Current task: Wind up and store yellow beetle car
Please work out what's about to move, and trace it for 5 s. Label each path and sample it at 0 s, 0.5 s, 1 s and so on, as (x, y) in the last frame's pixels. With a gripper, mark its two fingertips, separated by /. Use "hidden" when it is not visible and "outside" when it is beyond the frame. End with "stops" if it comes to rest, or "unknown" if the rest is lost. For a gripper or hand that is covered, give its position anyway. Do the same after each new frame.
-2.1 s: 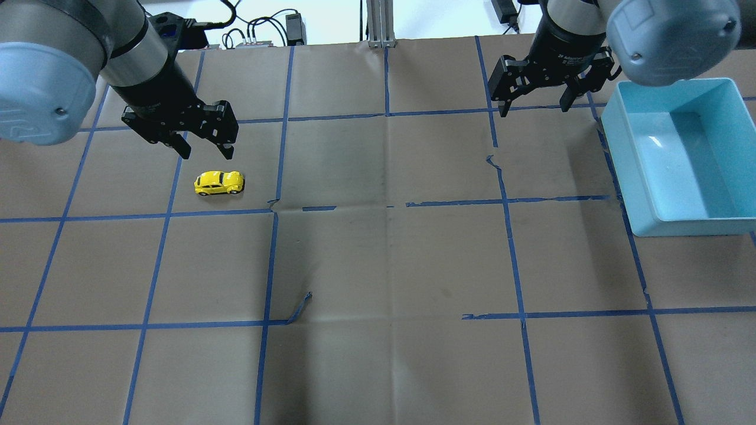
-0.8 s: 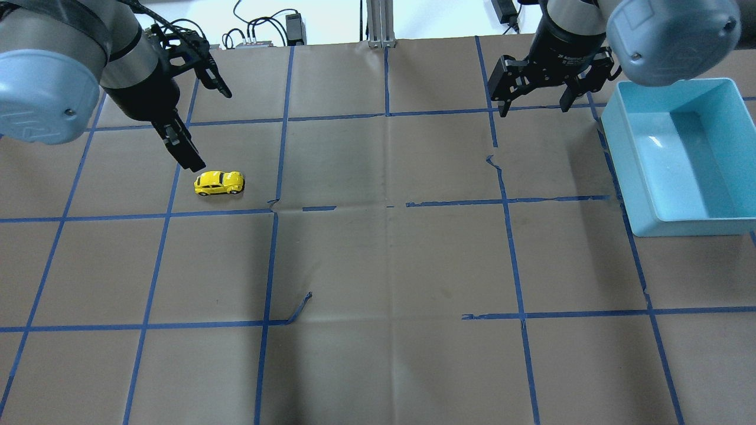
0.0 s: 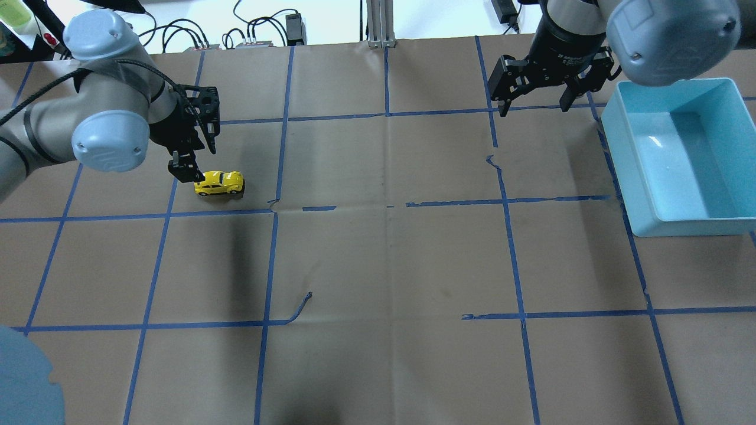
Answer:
yellow beetle toy car: (220, 183) (220, 183) (220, 183) (220, 183) (217, 183) (212, 183) (223, 176) (234, 173) (247, 179) (259, 185) (254, 187)
robot's left gripper: (199, 150)/(200, 179) (209, 159)/(204, 188) (212, 160)/(206, 188) (215, 164)/(209, 193) (211, 169)/(206, 191) (197, 170)/(193, 184) (194, 157)/(190, 172) (233, 160)/(229, 174) (257, 171)/(255, 185) (253, 175)/(251, 189) (244, 177)/(241, 191)

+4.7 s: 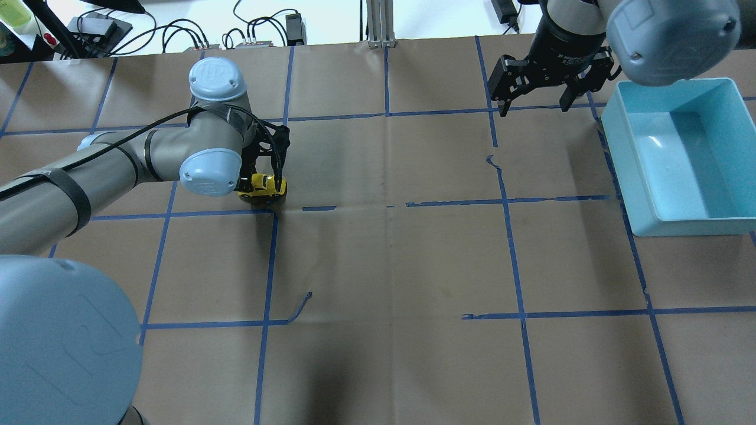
yellow beetle toy car: (262, 187) (251, 187) (239, 188) (226, 189) (245, 189) (327, 186) (410, 184) (565, 172) (584, 169) stops
robot's left gripper: (251, 175)/(248, 189) (241, 177)/(238, 191) (228, 178)/(225, 192) (214, 179)/(211, 192) (201, 180)/(197, 194) (193, 161)/(188, 185) (188, 150)/(183, 178) (190, 145)/(184, 175) (182, 143)/(179, 176) (187, 123)/(200, 155) (182, 122)/(221, 138)
robot's right gripper: (503, 112)/(560, 108) (503, 112)/(560, 108) (503, 112)/(560, 108) (503, 112)/(560, 108) (503, 112)/(560, 108) (503, 112)/(560, 108) (503, 112)/(560, 108) (504, 112)/(560, 108) (510, 110)/(566, 103) (538, 113)/(591, 96) (567, 137)/(603, 107)

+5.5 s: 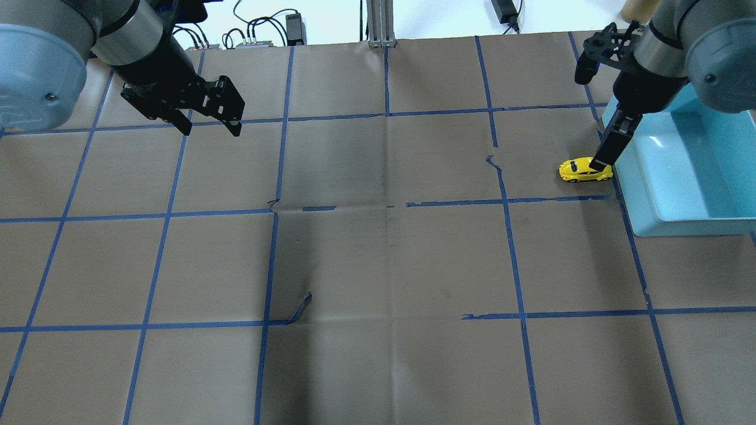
yellow beetle toy car: (586, 169) (586, 169) (586, 169) (586, 169) (586, 168) (586, 157) (593, 137) (615, 126) (643, 117) (672, 106) (677, 128)
robot's right gripper: (594, 167)/(612, 132) (601, 179)/(603, 141) (595, 181)/(588, 145) (594, 187)/(586, 153) (591, 183)/(585, 156) (588, 169)/(586, 151) (597, 146)/(597, 127) (615, 134)/(619, 113) (638, 126)/(652, 110) (662, 109)/(684, 102) (690, 130)/(714, 128)

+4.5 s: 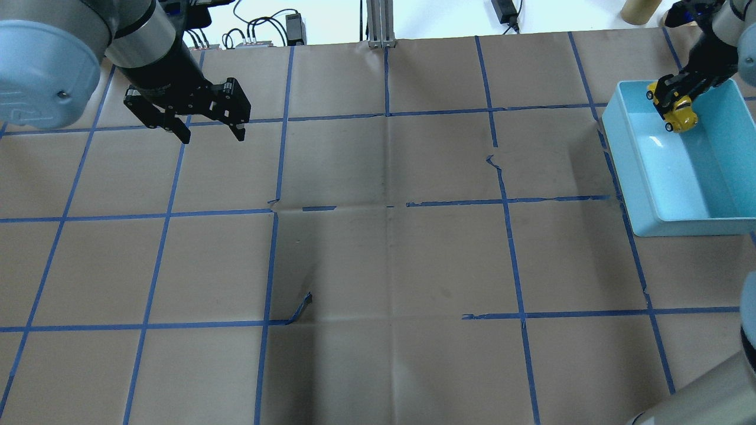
yellow beetle toy car: (672, 106) (677, 129) (682, 151) (680, 170) (670, 175) stops
robot's left gripper: (191, 139)/(241, 136) (192, 139)/(241, 137) (192, 140)/(242, 138) (194, 142)/(243, 140) (195, 143)/(244, 141) (196, 143)/(245, 141) (196, 143)/(245, 142) (197, 145)/(246, 144) (199, 147)/(248, 145) stops
robot's right gripper: (663, 110)/(684, 102) (691, 130)/(714, 129) (681, 151)/(703, 152) (670, 167)/(691, 167) (665, 170)/(691, 169) (673, 152)/(719, 150) (703, 111)/outside (627, 78)/(688, 82) (555, 76)/(620, 78) (539, 83)/(603, 83) (533, 93)/(597, 92)

